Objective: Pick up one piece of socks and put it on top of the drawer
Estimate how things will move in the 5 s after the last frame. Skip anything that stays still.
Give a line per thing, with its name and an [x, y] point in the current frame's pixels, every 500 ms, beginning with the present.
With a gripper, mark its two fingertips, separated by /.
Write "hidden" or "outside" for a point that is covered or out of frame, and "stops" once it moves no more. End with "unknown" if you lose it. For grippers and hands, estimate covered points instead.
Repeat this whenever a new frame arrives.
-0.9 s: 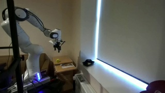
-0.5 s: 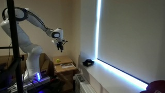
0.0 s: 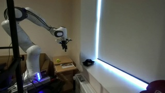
black sock: [88, 61] [88, 61] [88, 61] [88, 61] [88, 61] [88, 61] [88, 61] [88, 61] [89, 59] [89, 53] [82, 48]
gripper: [66, 51]/[64, 49] [69, 56]/[68, 54] [77, 56]/[77, 54] [83, 55]/[84, 53] [87, 58]/[88, 56] [87, 60]/[88, 57] [88, 62]/[89, 59] [89, 62]/[90, 61] [89, 60]/[89, 60] [91, 51]/[91, 51] [84, 45]/[84, 45]

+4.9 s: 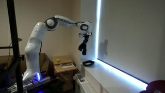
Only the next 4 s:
black sock: [83, 48] [74, 49] [72, 49] [68, 49] [64, 50] [63, 54] [63, 55] [63, 55] [65, 56]
gripper: [85, 46]/[85, 46] [75, 46]/[75, 46] [73, 47]/[73, 47] [64, 47]/[64, 47] [64, 48]/[64, 48] [64, 52]/[64, 52] [64, 51]/[64, 51] [63, 53]/[63, 53] [65, 54]/[64, 54]

